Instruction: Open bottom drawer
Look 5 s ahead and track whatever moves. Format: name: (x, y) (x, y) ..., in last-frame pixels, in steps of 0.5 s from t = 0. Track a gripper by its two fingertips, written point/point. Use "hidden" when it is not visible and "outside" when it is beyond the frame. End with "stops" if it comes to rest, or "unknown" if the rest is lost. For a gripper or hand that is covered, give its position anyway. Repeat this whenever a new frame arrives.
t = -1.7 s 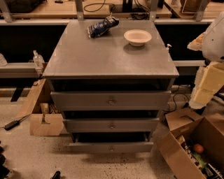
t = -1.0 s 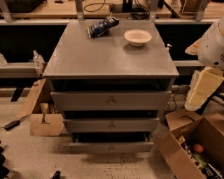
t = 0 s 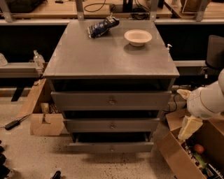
robot gripper: (177, 91)/(180, 138) (172, 98)/(174, 144) (166, 105)/(167, 149) (160, 115)/(160, 156) (152, 129)/(152, 166) (151, 132)/(151, 169) (147, 136)/(147, 172) (142, 139)/(143, 174) (139, 139)/(141, 171) (137, 138)/(139, 168) (135, 137)/(138, 165)

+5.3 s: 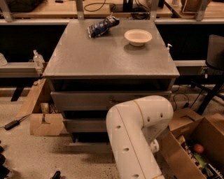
robot gripper: (133, 136)/(137, 163) (134, 137)/(138, 162) (132, 136)/(136, 159) (131, 136)/(135, 158) (131, 138)/(136, 159) (131, 141)/(136, 162) (131, 144)/(136, 164) stops

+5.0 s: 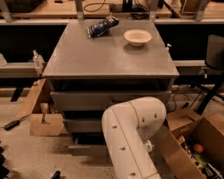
robot gripper: (131, 144)/(136, 164) (131, 144)/(136, 164) (130, 144)/(135, 163) (130, 143)/(134, 162) (129, 142)/(133, 161) (128, 144)/(132, 163) (127, 147)/(131, 165) stops

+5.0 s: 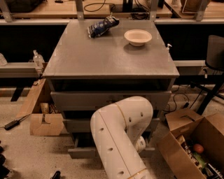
robot gripper: (127, 147)/(131, 165) (127, 147)/(131, 165) (128, 147)/(131, 165) (128, 147)/(132, 165) (128, 147)/(131, 165) (127, 148)/(131, 165) (128, 150)/(132, 167) (128, 151)/(132, 168) stops

